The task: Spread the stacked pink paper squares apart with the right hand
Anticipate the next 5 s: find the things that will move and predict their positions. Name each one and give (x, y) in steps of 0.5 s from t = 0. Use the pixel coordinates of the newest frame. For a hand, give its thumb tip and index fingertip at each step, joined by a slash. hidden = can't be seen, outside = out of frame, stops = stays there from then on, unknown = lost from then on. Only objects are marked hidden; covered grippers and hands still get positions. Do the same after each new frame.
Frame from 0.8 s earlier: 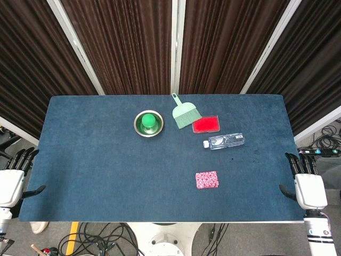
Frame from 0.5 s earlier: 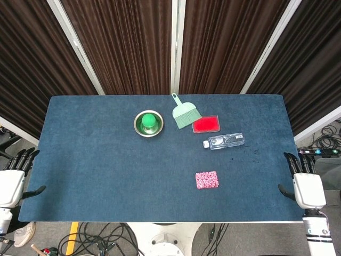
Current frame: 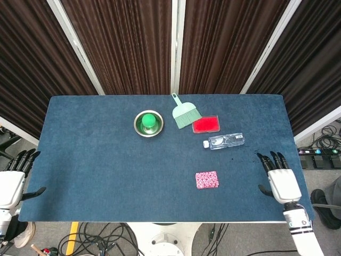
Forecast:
pink patterned paper square: (207, 180) (207, 180) (207, 180) (207, 180) (207, 180) (206, 179) (206, 179) (208, 176) (232, 172) (249, 171) (246, 174)
left robot hand: (46, 188)/(40, 151) (42, 188)/(35, 152) (36, 189)/(28, 152) (35, 189)/(27, 153) (34, 190)/(26, 154) (34, 191)/(26, 154) (34, 191)/(26, 155) (34, 191)/(26, 155) (39, 191)/(33, 155) (43, 191)/(38, 154) (42, 191)/(37, 154)
right robot hand: (259, 185)/(257, 153) (229, 190)/(216, 164) (214, 189)/(201, 167) (212, 188)/(201, 168) (211, 187)/(200, 168) (210, 187)/(200, 168) (209, 186)/(200, 168) (212, 184)/(202, 165) (235, 181)/(229, 163) (251, 181)/(247, 163) (247, 183)/(243, 164)

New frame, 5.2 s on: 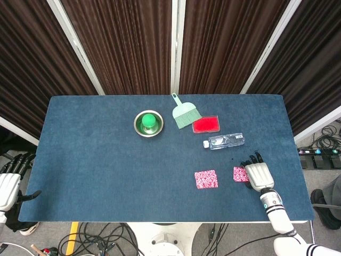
pink patterned paper square: (206, 179) (206, 179) (206, 179) (206, 179) (205, 178) (205, 178) (204, 175) (200, 168) (191, 159) (184, 155) (183, 155)
left robot hand: (41, 191)/(36, 155) (40, 190)/(35, 154) (37, 191)/(30, 154) (31, 191)/(24, 155) (28, 192)/(20, 155) (30, 191)/(21, 155) (31, 191)/(22, 154) (29, 191)/(20, 155) (26, 192)/(16, 155) (25, 192)/(15, 155) (30, 192)/(21, 155)
right robot hand: (246, 183)/(241, 164) (244, 182)/(237, 161) (221, 184)/(208, 163) (211, 185)/(197, 165) (208, 185)/(196, 167) (208, 185)/(196, 167) (207, 182)/(196, 164) (203, 175)/(192, 157) (194, 166)/(183, 148) (190, 163)/(177, 142) (194, 162)/(179, 137)

